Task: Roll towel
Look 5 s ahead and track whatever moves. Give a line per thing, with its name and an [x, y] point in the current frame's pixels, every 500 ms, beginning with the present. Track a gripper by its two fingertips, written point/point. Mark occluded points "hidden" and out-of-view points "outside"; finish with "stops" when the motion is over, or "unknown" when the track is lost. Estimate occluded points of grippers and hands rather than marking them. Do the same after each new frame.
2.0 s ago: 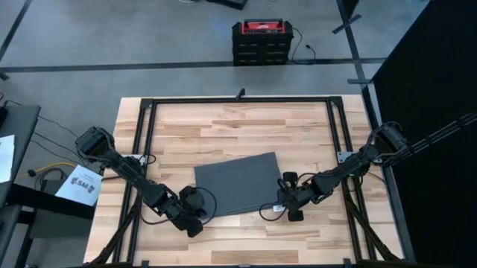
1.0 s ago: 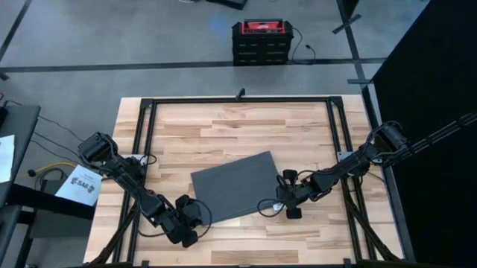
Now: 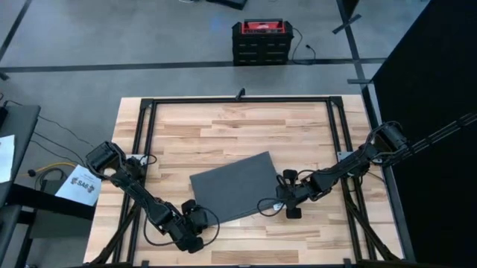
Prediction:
left gripper: [207, 226]/[200, 217] [211, 222]/[205, 214] [215, 217]/[211, 211] [214, 196]/[209, 189] [213, 195]/[208, 187] [213, 195]/[208, 187] [213, 195]/[208, 187] [215, 196]/[210, 188] [218, 205]/[214, 199] [212, 225]/[208, 217] [210, 232]/[206, 222]
right gripper: [277, 198]/[277, 176] [279, 198]/[278, 175] [281, 197]/[279, 174] [279, 198]/[276, 174] [278, 199]/[276, 175] [282, 199]/[280, 177] [282, 198]/[280, 176] [279, 192]/[278, 173] [269, 170]/[267, 162] [269, 155]/[267, 151] [272, 150]/[271, 147]

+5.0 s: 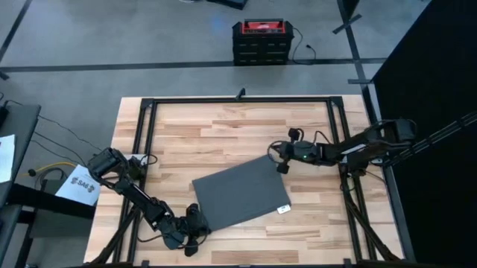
dark grey folded towel: [241, 192] [242, 191] [242, 191] [241, 191] [238, 189] [238, 176] [240, 167] [236, 171] stops
left gripper: [210, 232]/[206, 222] [214, 230]/[208, 221] [212, 218]/[205, 210] [209, 212]/[198, 201] [212, 223]/[200, 207] [213, 212]/[204, 199] [213, 194]/[206, 185] [212, 203]/[205, 195] [222, 211]/[216, 202] [225, 205]/[220, 198] [236, 209]/[231, 204]
right gripper: [272, 150]/[271, 147] [267, 156]/[266, 154] [263, 160]/[263, 158] [261, 176]/[261, 173] [256, 195]/[256, 192] [246, 195]/[246, 192] [234, 208]/[234, 205] [233, 210]/[232, 206] [257, 203]/[257, 198] [261, 216]/[261, 209] [268, 213]/[268, 207]

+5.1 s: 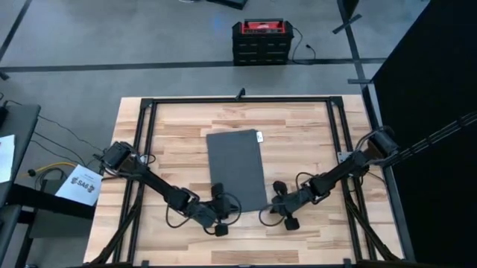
left gripper: [238, 209]/[233, 205] [242, 209]/[239, 205] [244, 209]/[242, 206] [245, 209]/[243, 207] [248, 208]/[246, 206] [254, 209]/[252, 206] stops
right gripper: [269, 213]/[269, 206] [261, 208]/[261, 201] [265, 205]/[265, 196] [261, 207]/[262, 197] [255, 205]/[256, 197] [256, 206]/[257, 198] [254, 208]/[255, 200] stops

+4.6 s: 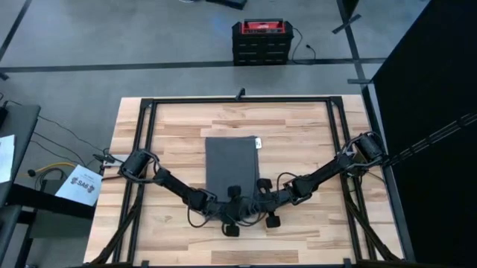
dark grey folded towel: [233, 177] [233, 177] [234, 177] [234, 177] [234, 177] [235, 178] [238, 179] [241, 178] [249, 176] [255, 176] [255, 177]
left gripper: [251, 211]/[249, 208] [253, 210]/[250, 207] [254, 210]/[252, 207] [254, 209]/[252, 206] [253, 208]/[251, 205] [253, 212]/[250, 209] [245, 215]/[243, 211] [241, 215]/[238, 211] [240, 214]/[237, 210] [241, 205]/[239, 201] [245, 186]/[242, 182]
right gripper: [251, 209]/[252, 201] [252, 209]/[253, 200] [254, 208]/[254, 200] [259, 211]/[259, 202] [263, 214]/[263, 205] [262, 214]/[262, 206] [258, 194]/[257, 187] [257, 179]/[256, 172] [264, 177]/[263, 170] [270, 186]/[269, 179] [268, 211]/[268, 205]

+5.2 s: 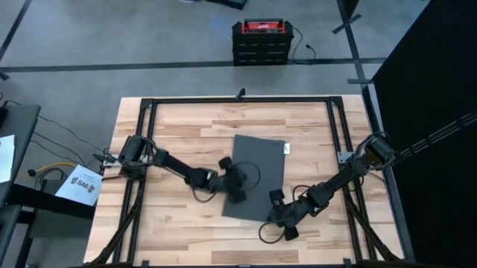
dark grey folded towel: [255, 178] [252, 176] [249, 186] [249, 181] [250, 176] [248, 175] [249, 175] [251, 171] [250, 168] stops
left gripper: [247, 178]/[244, 174] [240, 176]/[237, 173] [236, 185]/[233, 180] [229, 178]/[225, 172] [221, 170]/[216, 165] [234, 175]/[229, 170] [255, 182]/[252, 178] [263, 181]/[260, 177] stops
right gripper: [268, 221]/[268, 215] [280, 208]/[278, 191] [278, 194]/[283, 184] [277, 186]/[280, 176] [276, 177]/[278, 168] [282, 185]/[283, 172] [289, 195]/[290, 179] [287, 187]/[288, 170] [281, 177]/[284, 156] [284, 171]/[288, 151] [286, 165]/[291, 147]

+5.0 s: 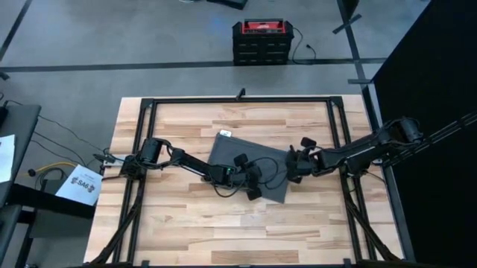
right gripper: [286, 165]/[291, 147] [289, 160]/[296, 142] [282, 176]/[288, 173] [283, 188]/[291, 182] [290, 184]/[297, 177] [281, 187]/[283, 179] [282, 190]/[284, 182] [279, 187]/[281, 179] [285, 184]/[289, 175] [280, 184]/[284, 175] [280, 179]/[287, 165]

